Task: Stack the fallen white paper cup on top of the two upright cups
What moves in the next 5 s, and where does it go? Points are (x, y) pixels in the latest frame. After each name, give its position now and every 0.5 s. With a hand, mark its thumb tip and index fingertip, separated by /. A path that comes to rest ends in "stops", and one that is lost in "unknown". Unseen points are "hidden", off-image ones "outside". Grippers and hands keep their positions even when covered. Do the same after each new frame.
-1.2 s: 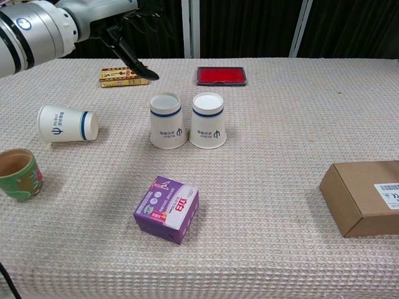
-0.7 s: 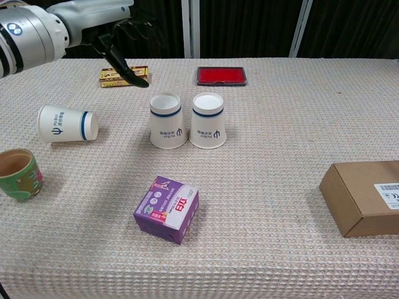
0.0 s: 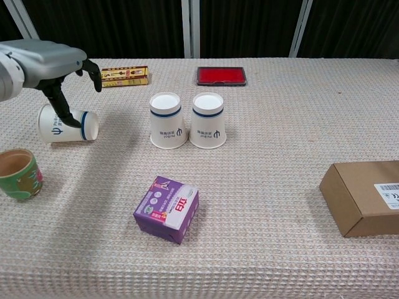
white paper cup with blue stripe: (67, 124) (67, 124) (67, 123) (72, 114) (96, 85) (145, 47) (183, 66) (187, 70) (187, 75) (186, 77) (185, 77)
five-fingered robot hand: (79, 126)/(99, 90) (76, 139)/(94, 105) (72, 143)/(86, 113) (76, 131)/(86, 101) (104, 99)/(106, 65) (152, 55)/(142, 22) (192, 75)/(183, 43) (196, 78)/(186, 47) (196, 82)/(186, 52) (195, 83)/(185, 53) (194, 83)/(183, 54)

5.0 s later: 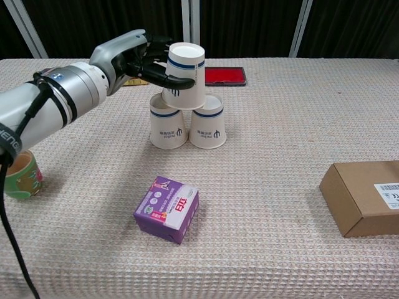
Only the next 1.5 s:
five-fingered robot hand: (194, 83)/(183, 54) (193, 87)/(179, 45) (152, 64)/(150, 4) outside

